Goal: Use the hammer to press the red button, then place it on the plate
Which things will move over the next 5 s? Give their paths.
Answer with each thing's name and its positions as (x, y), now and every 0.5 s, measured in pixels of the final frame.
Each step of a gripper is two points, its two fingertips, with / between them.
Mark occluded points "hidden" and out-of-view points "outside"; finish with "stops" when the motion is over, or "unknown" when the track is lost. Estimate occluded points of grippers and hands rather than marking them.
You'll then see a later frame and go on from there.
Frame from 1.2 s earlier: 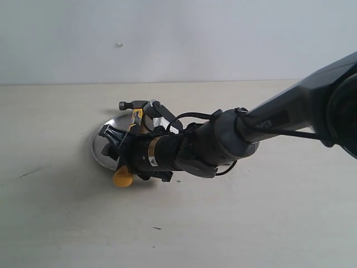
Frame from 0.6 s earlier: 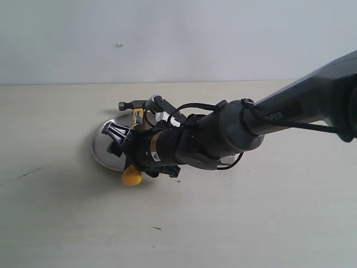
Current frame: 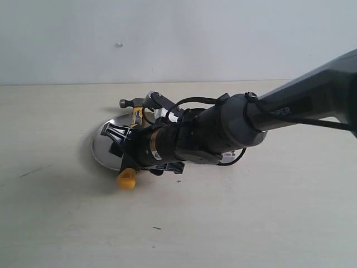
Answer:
robot's right gripper: (113, 146)/(139, 160) (124, 129)/(153, 142) (174, 136)/(175, 136) (247, 119)/(247, 119) (269, 86)/(269, 86) outside outside outside outside stops

